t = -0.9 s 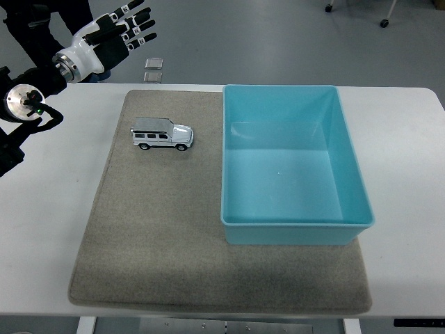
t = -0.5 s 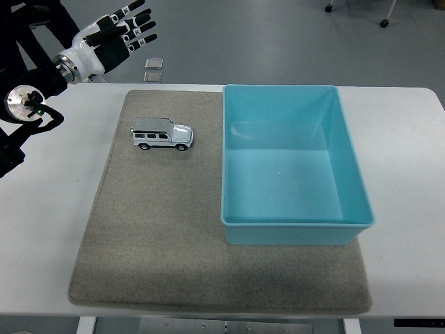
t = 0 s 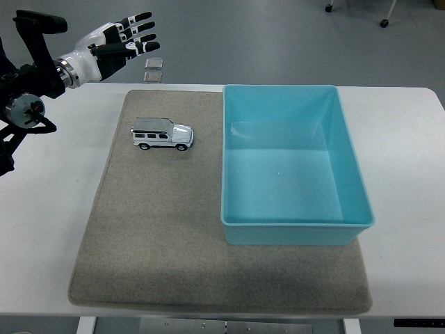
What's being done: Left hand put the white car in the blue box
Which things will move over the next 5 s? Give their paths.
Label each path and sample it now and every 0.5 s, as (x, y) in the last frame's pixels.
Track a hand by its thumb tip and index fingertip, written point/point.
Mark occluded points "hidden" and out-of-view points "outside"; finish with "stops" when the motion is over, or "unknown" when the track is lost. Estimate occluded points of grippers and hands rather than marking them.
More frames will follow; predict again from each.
white toy car: (162, 134) (162, 134) (162, 134) (162, 134) (161, 134) (159, 129) (156, 98) (193, 65) (276, 107) (294, 140) (292, 157)
left robot hand: (159, 46)/(150, 14) (159, 107)/(171, 53) (151, 135)/(172, 82) (152, 153)/(177, 104) (157, 150)/(177, 119) (159, 140)/(174, 119) (156, 109)/(171, 88) (189, 77)/(209, 56) (270, 119)/(293, 100) (290, 149)/(313, 127) (284, 157)/(324, 113)

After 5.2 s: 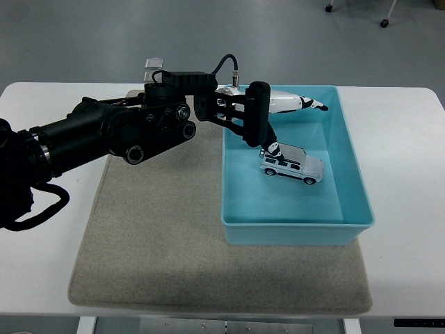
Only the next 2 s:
left robot hand: (282, 160)/(327, 109) (269, 59)/(270, 3) (182, 35)/(181, 7) (135, 46)/(158, 21) (133, 56)/(157, 31)

